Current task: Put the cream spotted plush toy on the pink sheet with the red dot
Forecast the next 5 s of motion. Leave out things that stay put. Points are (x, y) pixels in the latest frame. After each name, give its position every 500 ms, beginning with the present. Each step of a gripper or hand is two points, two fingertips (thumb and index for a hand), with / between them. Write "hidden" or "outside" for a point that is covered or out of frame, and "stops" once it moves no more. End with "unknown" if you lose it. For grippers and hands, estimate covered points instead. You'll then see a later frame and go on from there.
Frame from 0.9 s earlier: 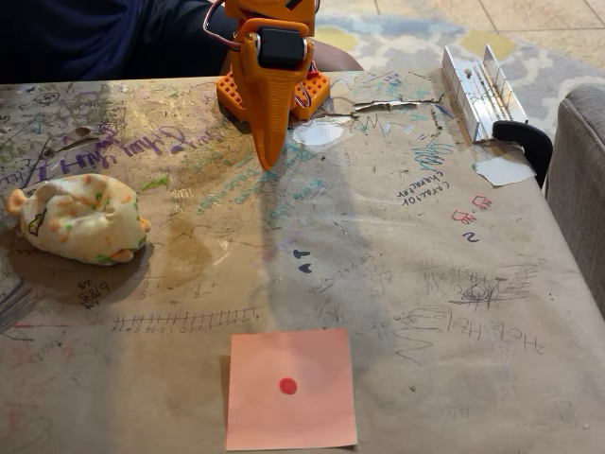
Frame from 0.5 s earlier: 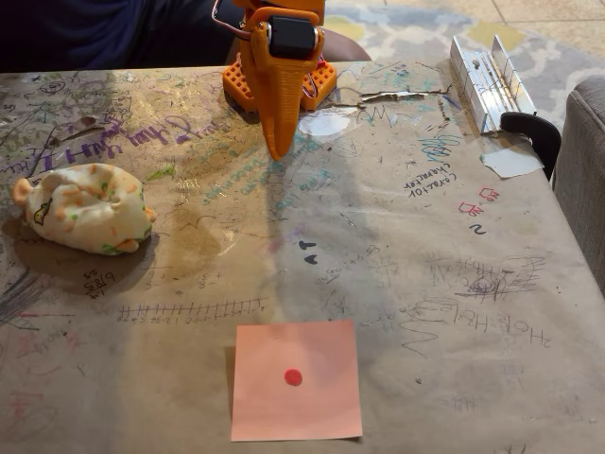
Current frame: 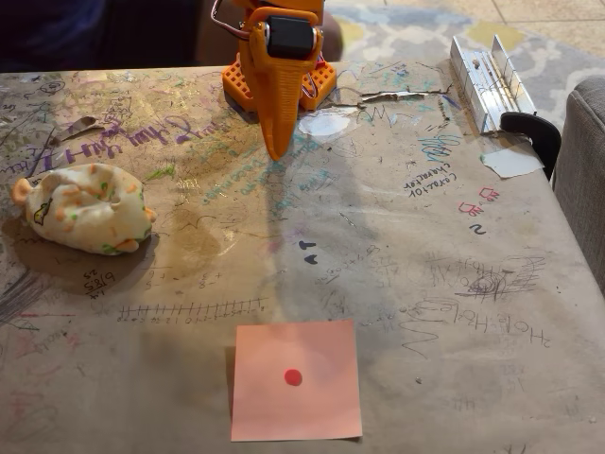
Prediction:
cream spotted plush toy: (85, 209) (90, 203) (96, 196) (99, 191) (92, 193) (91, 193) (91, 193) (91, 193) (91, 193) (93, 192) (100, 183)
gripper: (288, 152)/(288, 152) (288, 152)/(288, 152) (288, 152)/(288, 152) (288, 152)/(288, 152) (288, 152)/(288, 152) (288, 152)/(288, 152) (195, 141)/(187, 146) (119, 119)/(86, 139) (82, 135)/(43, 158) (66, 181)/(33, 207) (100, 168)/(69, 200)

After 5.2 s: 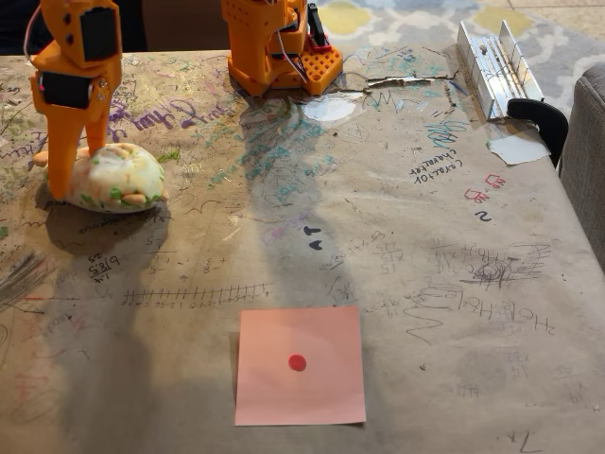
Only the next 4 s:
cream spotted plush toy: (104, 178) (152, 147) hidden hidden hidden (246, 328) stops
human hand: outside outside outside outside outside outside outside (202, 26)/(177, 34) (219, 35)/(191, 45)
gripper: (99, 168)/(70, 200) (114, 156)/(114, 156) outside outside outside (271, 113)/(286, 107) (312, 112)/(312, 112) (321, 145)/(321, 145) (325, 148)/(325, 148)

